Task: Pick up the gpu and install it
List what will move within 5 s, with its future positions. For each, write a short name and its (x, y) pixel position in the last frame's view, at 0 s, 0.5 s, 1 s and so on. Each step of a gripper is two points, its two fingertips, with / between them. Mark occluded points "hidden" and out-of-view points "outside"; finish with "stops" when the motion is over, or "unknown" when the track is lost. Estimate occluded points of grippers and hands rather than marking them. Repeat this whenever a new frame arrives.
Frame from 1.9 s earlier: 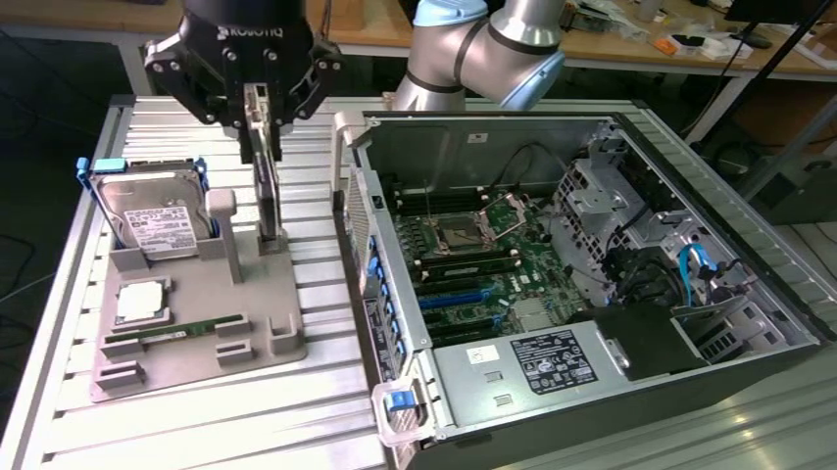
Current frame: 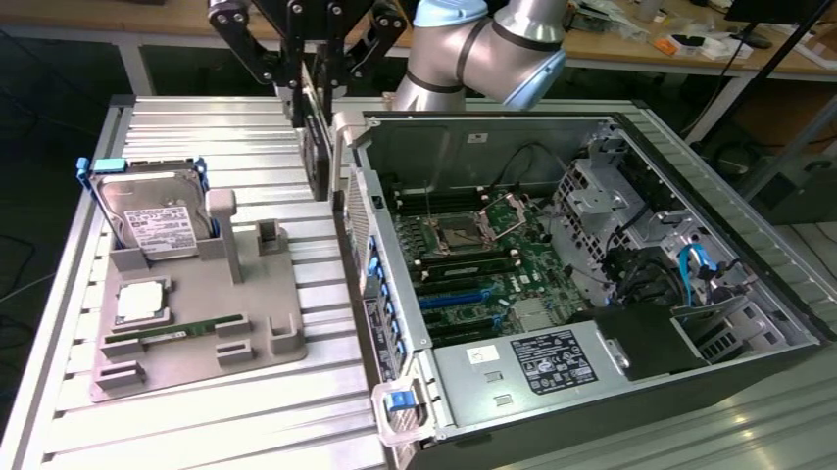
graphics card with black fan: (314, 136) (329, 135) (344, 135) (360, 135) (375, 134) (389, 132) (404, 131) (425, 128) (443, 127) (462, 124) (477, 122)
gripper: (321, 118)/(300, 119) (344, 117)/(323, 118) (364, 115)/(344, 116) (377, 114)/(357, 115) (386, 114)/(367, 115) (402, 113)/(383, 114) (419, 112)/(400, 113) (438, 112)/(421, 112) (457, 111)/(440, 111) (478, 111)/(461, 111) (492, 110)/(477, 110)

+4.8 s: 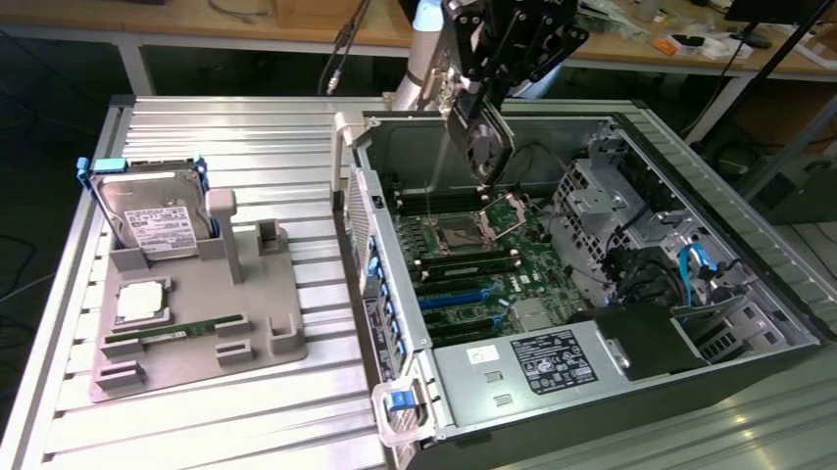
graphics card with black fan: (473, 123) (484, 122) (494, 121) (504, 121) (514, 120) (520, 120) (526, 120) (532, 120) (539, 120) (547, 119) (550, 119)
gripper: (487, 111)/(471, 110) (499, 110)/(483, 109) (507, 110)/(492, 108) (519, 110)/(505, 108) (532, 111)/(519, 108) (536, 112)/(523, 109) (542, 112)/(529, 110) (549, 112)/(535, 111) (556, 111)/(542, 111) (563, 110)/(549, 111) (569, 109)/(555, 110)

